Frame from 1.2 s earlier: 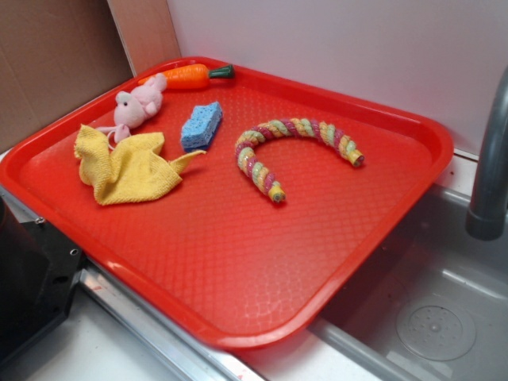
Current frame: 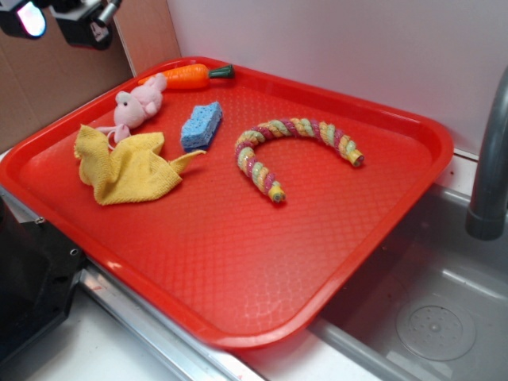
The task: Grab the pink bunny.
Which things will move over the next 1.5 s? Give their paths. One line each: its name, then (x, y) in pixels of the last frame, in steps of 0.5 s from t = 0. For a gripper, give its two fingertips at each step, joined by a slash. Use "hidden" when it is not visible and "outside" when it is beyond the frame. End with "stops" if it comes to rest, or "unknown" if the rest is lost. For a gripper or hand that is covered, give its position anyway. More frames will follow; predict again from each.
robot's right gripper: (42, 40)/(96, 49) (78, 80)/(127, 90) (103, 108)/(146, 115) (119, 119)/(150, 123)

